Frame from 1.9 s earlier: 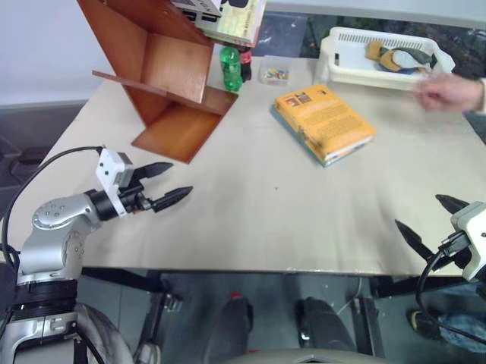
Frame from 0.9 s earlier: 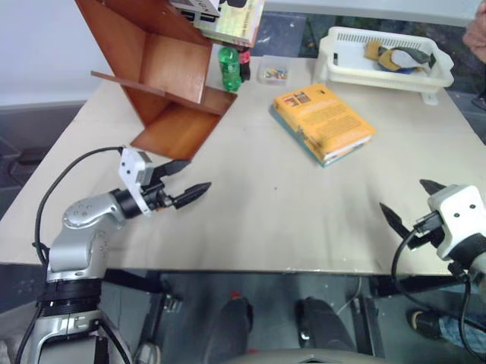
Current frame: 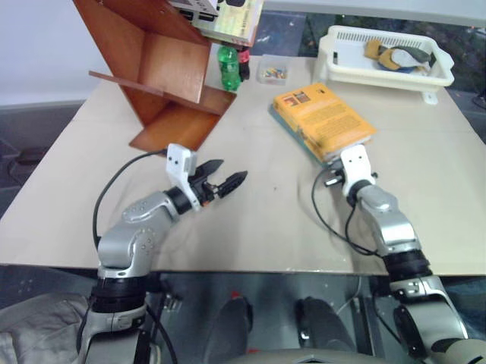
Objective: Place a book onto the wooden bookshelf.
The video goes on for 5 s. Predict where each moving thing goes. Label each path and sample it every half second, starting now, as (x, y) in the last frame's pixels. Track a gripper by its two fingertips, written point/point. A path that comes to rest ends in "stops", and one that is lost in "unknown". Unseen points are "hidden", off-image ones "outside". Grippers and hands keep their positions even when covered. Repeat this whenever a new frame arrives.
orange hardcover book: (324, 124) (314, 119) (314, 119) (313, 117) (302, 124) (287, 140) (285, 144) (286, 143) (269, 140) stops
teal hardcover book: (319, 129) (311, 126) (311, 126) (310, 124) (298, 131) (284, 147) (282, 151) stops
left gripper: (223, 161)/(248, 171) (223, 163)/(248, 174) (223, 162)/(247, 173) (223, 161)/(247, 172) (221, 163)/(245, 173) (225, 166)/(246, 174) (235, 167)/(255, 172) (228, 163)/(249, 179) (219, 167)/(242, 184) (237, 169)/(248, 172) (246, 165)/(253, 154)
right gripper: (330, 159)/(350, 152) (303, 159)/(320, 150) (287, 168)/(314, 156) (298, 155)/(319, 146) (297, 163)/(314, 152) (288, 186)/(306, 171) (322, 188)/(350, 179) (347, 137)/(363, 131) (325, 141)/(337, 130) (330, 142)/(346, 134) (326, 164)/(348, 147)

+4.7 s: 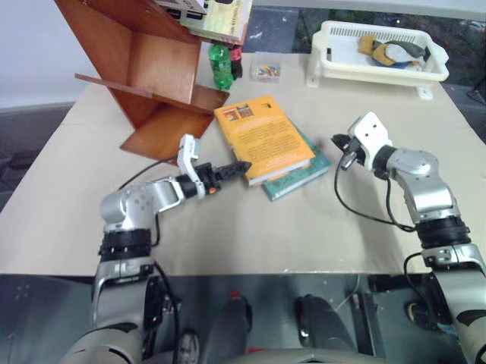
orange hardcover book: (265, 140) (268, 139) (270, 138) (270, 138) (265, 145) (270, 148) (273, 147) (268, 146) (273, 106) (233, 80) (177, 69)
teal hardcover book: (283, 153) (285, 152) (287, 152) (287, 152) (287, 152) (292, 152) stops
left gripper: (244, 171)/(251, 164) (248, 162)/(254, 148) (250, 154)/(255, 137) (248, 152)/(251, 143) (240, 159)/(244, 149) (245, 162)/(250, 144) (261, 159)/(267, 146) (255, 158)/(260, 146) (251, 136)/(259, 138) (217, 95)/(220, 105) (176, 61)/(172, 78)
right gripper: (331, 139)/(349, 132) (322, 180)/(347, 156) (318, 212)/(349, 176) (333, 209)/(368, 177) (333, 207)/(369, 176) (334, 207)/(369, 176) (340, 210)/(376, 179) (340, 208)/(378, 178) (323, 196)/(355, 164) (310, 184)/(342, 147) (301, 171)/(334, 130)

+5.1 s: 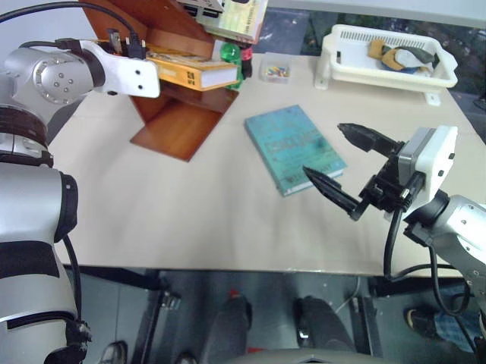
orange hardcover book: (175, 67) (179, 71) (183, 74) (179, 76) (164, 77) (149, 78) (149, 78) (153, 79) (156, 80) (153, 79) (150, 79)
left gripper: (176, 58)/(172, 77) (170, 58)/(165, 82) (165, 59)/(158, 86) (154, 59)/(146, 87) (131, 59)/(125, 86) (109, 59)/(104, 84) (137, 77)/(134, 94) (206, 106)/(208, 114) (263, 107)/(270, 105) (241, 124)/(255, 129) (220, 140)/(240, 154)
right gripper: (303, 167)/(338, 125) (305, 165)/(340, 124) (307, 163)/(343, 123) (308, 162)/(344, 123) (307, 163)/(343, 124) (307, 164)/(343, 125) (311, 166)/(346, 128) (317, 170)/(353, 133) (326, 174)/(364, 139) (337, 188)/(373, 157) (348, 202)/(382, 174)

